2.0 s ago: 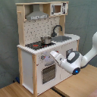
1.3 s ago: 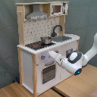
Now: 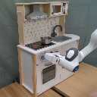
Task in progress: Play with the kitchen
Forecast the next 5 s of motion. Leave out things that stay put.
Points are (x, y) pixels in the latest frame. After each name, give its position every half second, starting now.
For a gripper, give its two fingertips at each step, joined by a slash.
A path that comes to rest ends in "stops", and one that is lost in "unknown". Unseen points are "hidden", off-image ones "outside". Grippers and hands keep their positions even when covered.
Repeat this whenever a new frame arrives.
gripper: (45, 53)/(50, 52) (44, 53)/(49, 52) (45, 54)/(49, 54) (45, 55)/(49, 56) (45, 56)/(48, 58) (44, 57)/(48, 60) (44, 56)/(47, 60) (44, 55)/(46, 60) (44, 55)/(45, 62) (44, 56)/(44, 63) (42, 56)/(42, 63)

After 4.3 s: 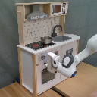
gripper: (44, 56)/(44, 62) (43, 56)/(43, 63) (41, 55)/(41, 62) (41, 55)/(42, 62) (41, 55)/(42, 62) (41, 58)/(41, 58) stops

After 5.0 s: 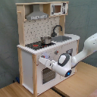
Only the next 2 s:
gripper: (42, 59)/(42, 59) (42, 59)/(42, 59) (42, 59)/(42, 59) (42, 59)/(42, 59) (39, 60)/(45, 57)

